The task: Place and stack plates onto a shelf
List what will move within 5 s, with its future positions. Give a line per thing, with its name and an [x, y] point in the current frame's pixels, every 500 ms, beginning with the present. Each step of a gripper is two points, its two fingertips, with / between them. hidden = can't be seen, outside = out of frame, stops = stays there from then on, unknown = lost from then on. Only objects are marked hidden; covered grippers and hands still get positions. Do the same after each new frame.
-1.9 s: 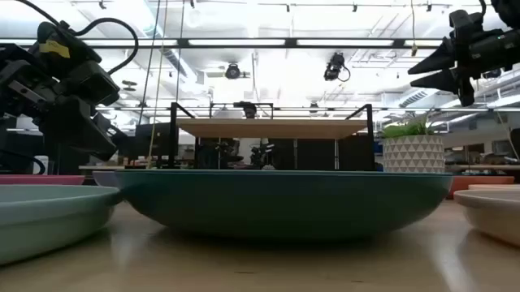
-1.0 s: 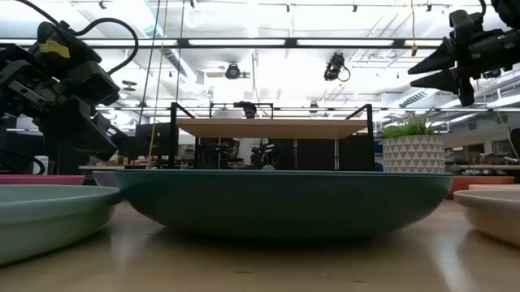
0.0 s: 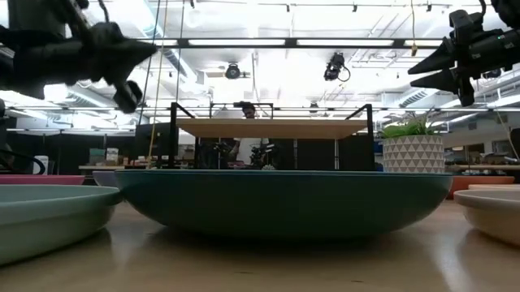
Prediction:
red-orange plate: [466, 187] [466, 187] [466, 187] [466, 187] [466, 187] [466, 187] [466, 187] [466, 187] [466, 187] [455, 163] [441, 132]
robot's left gripper: [157, 45]/[156, 44] [160, 13]/[159, 12] outside outside outside outside outside stops
robot's right gripper: [407, 73]/[409, 84] [405, 59]/[406, 72] [401, 19]/[399, 34] [401, 50]/[402, 61] [404, 85]/[404, 90] [414, 136]/[412, 138] [437, 187]/[435, 182] [435, 198]/[433, 192] [446, 196]/[446, 193] [449, 184]/[449, 183] [461, 162]/[462, 162]

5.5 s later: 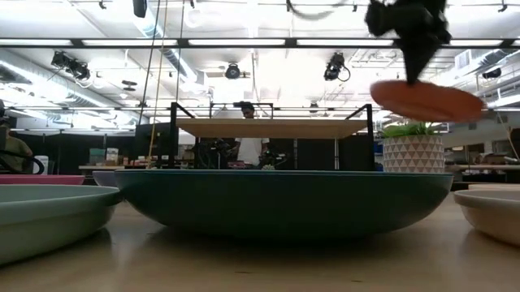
red-orange plate: [427, 101] [385, 105] [344, 108] [310, 111] stops
light blue plate: [164, 187] [164, 187] [164, 187] [164, 187] [164, 187] [164, 187] [164, 187] [164, 187] [163, 187] [158, 183] [208, 60]
robot's left gripper: outside outside outside outside outside outside [147, 31]/[147, 10] [139, 103]/[132, 89] [152, 177]/[140, 177] [136, 183]/[136, 183] outside
robot's right gripper: [408, 85]/[408, 85] [333, 65]/[333, 65] [322, 96]/[321, 96] [330, 93]/[329, 93] [345, 34]/[341, 40] [419, 92]/[404, 99] [441, 106]/[425, 114] [393, 69]/[391, 78] [389, 61]/[388, 70] [389, 61]/[387, 70] [387, 56]/[388, 65]

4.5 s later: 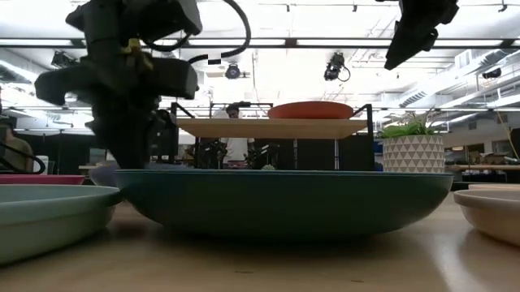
light blue plate: [158, 183] [208, 60] [275, 39] [290, 68] [305, 96] [310, 108] stops
dark teal plate: [284, 203] [284, 203] [284, 203] [284, 203] [284, 203] [284, 203] [284, 203] [284, 203] [282, 203] [295, 96] [299, 39]
pale green plate: [20, 221] [20, 221] [20, 221] [20, 221] [20, 221] [20, 221] [20, 221] [20, 221] [20, 221] [9, 215] [2, 211]
robot's left gripper: [136, 183]/[136, 183] outside [274, 2]/[274, 2] [299, 51]/[299, 51] [301, 83]/[301, 83] [263, 29]/[258, 16] [226, 61]/[219, 44] [212, 152]/[220, 139] [212, 199]/[221, 190] [231, 156]/[231, 155] [273, 49]/[273, 49]
robot's right gripper: [389, 61]/[387, 70] [387, 56]/[388, 65] [375, 25]/[379, 37] [371, 19]/[376, 30] [371, 15]/[377, 26] [371, 15]/[376, 25] [370, 15]/[376, 25] [370, 15]/[376, 25] [370, 14]/[375, 25] [370, 14]/[375, 25] [368, 3]/[373, 14]

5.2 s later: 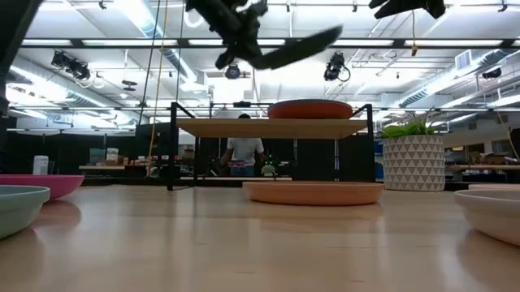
dark teal plate: [296, 49] [305, 83] [310, 102] stops
salmon plate: [313, 193] [313, 193] [313, 193] [313, 193] [313, 193] [313, 193] [310, 156] [301, 65] [242, 72] [228, 102] [232, 108]
robot's left gripper: [266, 64]/[266, 64] [276, 91]/[276, 91] [280, 82]/[286, 75] [282, 38]/[276, 26] [293, 120]/[282, 115] [279, 173]/[267, 174] [260, 196]/[258, 197] [278, 28]/[278, 28] [241, 40]/[241, 40] [225, 97]/[225, 96] [232, 98]/[232, 98]
robot's right gripper: [370, 9]/[375, 18] [366, 7]/[371, 15] [365, 10]/[370, 18] [369, 7]/[374, 14] [368, 6]/[373, 14] [366, 5]/[371, 13] [361, 4]/[366, 13] [361, 4]/[366, 12] outside/[363, 7] stops

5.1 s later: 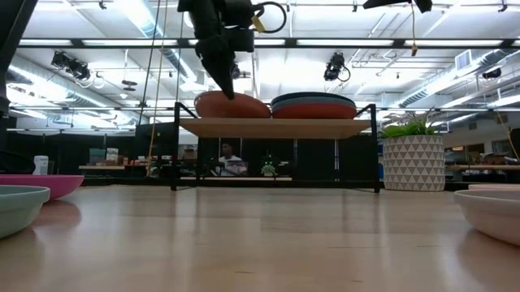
pale green plate: [2, 211] [2, 211] [2, 211] [2, 211] [8, 192] [39, 96] [120, 86] [214, 98] [224, 105] [231, 109] [231, 109]
robot's left gripper: [233, 98]/[233, 98] [208, 75]/[206, 70] [93, 23]/[78, 4] [50, 144]/[31, 132] outside [43, 162]/[43, 162] [211, 75]/[211, 75] [193, 96]/[194, 95] [207, 104]/[211, 102] [209, 57]/[208, 45] [118, 97]/[107, 82]
robot's right gripper: outside/[364, 8] outside/[363, 7] outside/[362, 5] outside/[360, 6] outside/[355, 8] stops

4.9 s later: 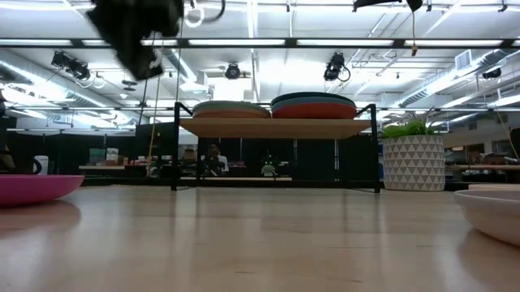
magenta plate: [18, 189] [18, 189] [17, 188] [15, 186] [50, 151] [94, 107] [195, 65] [239, 65] [264, 71] [294, 69] [311, 67]
robot's left gripper: [137, 75]/[127, 59] [108, 146]/[98, 137] [90, 152]/[71, 145] [84, 177]/[61, 171] [81, 190]/[57, 187] [94, 158]/[94, 158] [207, 71]/[208, 71] [206, 83]/[206, 83] [243, 81]/[243, 81] [273, 80]/[274, 80] [278, 92]/[279, 92]
robot's right gripper: outside/[355, 6] outside/[354, 5] outside/[353, 3] outside/[353, 1] outside/[352, 1] outside/[352, 0] outside outside outside outside outside

